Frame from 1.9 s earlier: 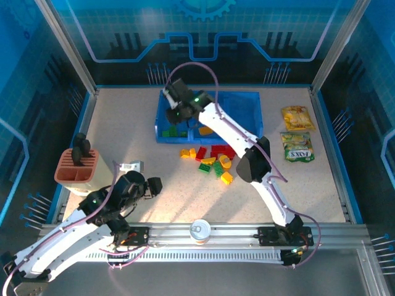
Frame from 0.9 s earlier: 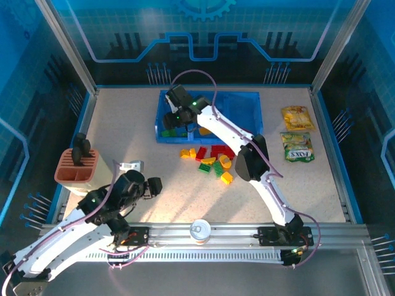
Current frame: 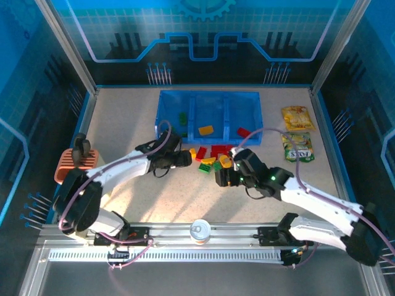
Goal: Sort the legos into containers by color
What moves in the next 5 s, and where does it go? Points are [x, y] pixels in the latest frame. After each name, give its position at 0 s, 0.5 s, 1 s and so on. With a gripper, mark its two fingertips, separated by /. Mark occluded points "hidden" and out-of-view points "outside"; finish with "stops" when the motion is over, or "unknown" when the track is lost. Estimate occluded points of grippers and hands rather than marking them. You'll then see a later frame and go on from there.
small rounded yellow lego: hidden [185, 154] [185, 154] [185, 154] [181, 151] hidden hidden [205, 134] [205, 134] hidden [205, 134]
robot's left gripper: [173, 162]/[188, 160] [177, 153]/[188, 151] [178, 154]/[186, 152] [178, 154]/[186, 152] [176, 154]/[182, 153] [181, 133]/[188, 132] [198, 124]/[204, 124] [199, 123]/[208, 123] [200, 124]/[212, 125] [192, 130]/[206, 131] [171, 156]/[185, 159]
robot's right gripper: [218, 175]/[234, 171] [229, 174]/[244, 173] [233, 176]/[248, 175] [233, 176]/[248, 175] [233, 176]/[248, 175] [234, 176]/[248, 175] [240, 178]/[254, 178] [240, 181]/[255, 181] [237, 179]/[253, 178] [231, 174]/[249, 172] [224, 164]/[237, 162]

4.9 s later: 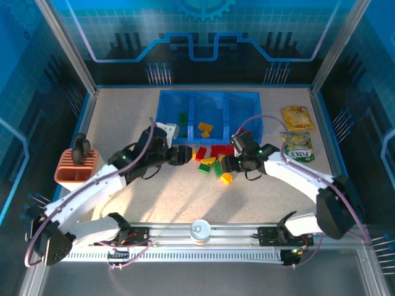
yellow oval lego: [225, 162] [225, 162] [224, 163] [224, 161] [221, 149] [219, 137] [218, 131] stops
robot's left gripper: [176, 148]/[190, 151] [159, 168]/[174, 169] [159, 168]/[173, 170] [157, 168]/[171, 169] [159, 171]/[174, 173] [162, 177]/[177, 179] [173, 175]/[188, 178] [186, 166]/[201, 168] [183, 165]/[198, 167] [169, 179]/[184, 181] [166, 187]/[181, 188]
robot's right gripper: [226, 166]/[239, 164] [219, 159]/[230, 158] [220, 163]/[232, 161] [221, 163]/[229, 162] [209, 125]/[216, 124] [204, 128]/[219, 124] [218, 144]/[234, 139] [222, 181]/[235, 177] [224, 183]/[232, 181] [213, 143]/[219, 142] [207, 132]/[215, 130]

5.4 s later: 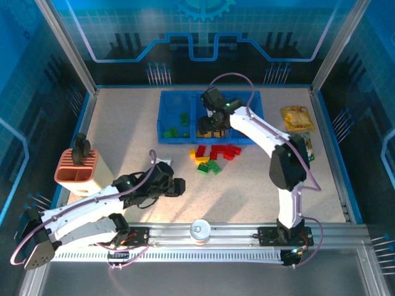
red lego brick: [201, 151] [201, 151] [201, 151] [201, 151] hidden [200, 150] [202, 150] [203, 149] [205, 157] [208, 161] [208, 161]
robot's left gripper: [166, 184]/[182, 185] [167, 174]/[182, 172] [180, 158]/[194, 156] [188, 153]/[201, 152] [189, 154]/[201, 153] [190, 154]/[195, 154] [189, 143]/[194, 142] [193, 141]/[198, 141] [193, 158]/[199, 159] [196, 162]/[205, 164] [193, 163]/[201, 164]
robot's right gripper: [204, 129]/[219, 126] [222, 145]/[241, 141] [251, 147]/[272, 149] [257, 149]/[278, 153] [256, 151]/[276, 155] [255, 151]/[274, 154] [255, 151]/[274, 155] [256, 153]/[275, 157] [253, 156]/[271, 160] [248, 157]/[267, 160] [236, 161]/[255, 163]

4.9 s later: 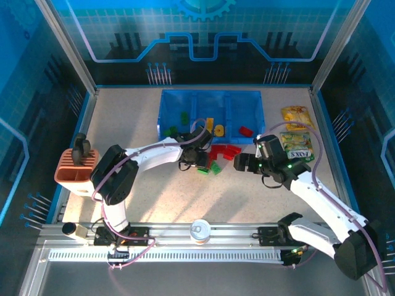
red lego brick: [208, 161] [207, 162] [206, 162] [206, 163] [206, 163] [206, 163] [206, 163] [206, 163] [220, 149] [240, 129] [236, 130]
robot's left gripper: [195, 162]/[203, 164] [191, 164]/[200, 165] [189, 163]/[197, 163] [190, 161]/[195, 161] [206, 119]/[212, 118] [199, 118]/[213, 118] [171, 144]/[186, 144] [158, 159]/[174, 159] [159, 163]/[175, 163] [167, 177]/[183, 179] [169, 178]/[185, 179]
robot's right gripper: [237, 161]/[256, 163] [235, 162]/[253, 164] [234, 162]/[253, 164] [234, 163]/[252, 164] [235, 163]/[254, 165] [234, 163]/[253, 164] [203, 160]/[220, 160] [199, 164]/[210, 165] [216, 142]/[223, 143] [239, 126]/[246, 128] [237, 120]/[247, 122]

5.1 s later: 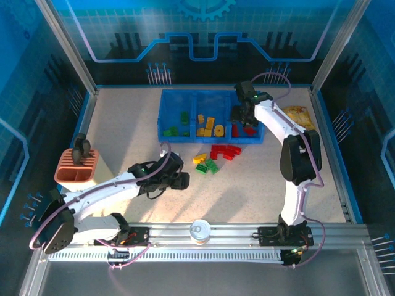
yellow curved lego: [199, 158] [199, 158] [199, 158] [196, 158] [193, 158] [190, 158] [191, 156] [198, 145] [209, 126] [210, 129] [210, 129]
robot's left gripper: [170, 178]/[185, 180] [179, 167]/[195, 168] [191, 154]/[204, 156] [194, 154]/[203, 156] [186, 155]/[196, 155] [186, 155]/[198, 155] [186, 159]/[195, 160] [200, 136]/[204, 137] [205, 124]/[209, 125] [198, 123]/[212, 125] [179, 142]/[194, 144]
robot's right gripper: [235, 120]/[250, 123] [231, 132]/[247, 135] [239, 158]/[256, 161] [243, 163]/[259, 167] [243, 164]/[259, 168] [243, 164]/[259, 169] [244, 165]/[259, 169] [244, 165]/[259, 169] [245, 170]/[260, 174] [241, 170]/[257, 174] [225, 154]/[241, 158]

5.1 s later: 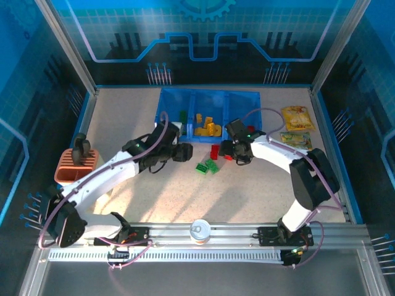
small red lego: [229, 155] hidden hidden [242, 130] [241, 129] [241, 129] [241, 129] [241, 129] hidden [241, 129] hidden
robot's left gripper: [174, 148]/[189, 150] [164, 159]/[179, 160] [164, 161]/[179, 162] [173, 172]/[188, 175] [192, 159]/[207, 162] [206, 151]/[220, 154] [210, 154]/[216, 156] [232, 125]/[239, 127] [239, 122]/[245, 124] [234, 116]/[250, 120] [224, 114]/[243, 121]
robot's right gripper: [224, 153]/[240, 157] [226, 154]/[235, 156] [232, 142]/[240, 144] [243, 129]/[251, 131] [241, 123]/[258, 127] [254, 153]/[272, 157] [262, 165]/[279, 170] [262, 164]/[279, 170] [263, 165]/[280, 171] [262, 168]/[278, 174] [249, 167]/[267, 171]

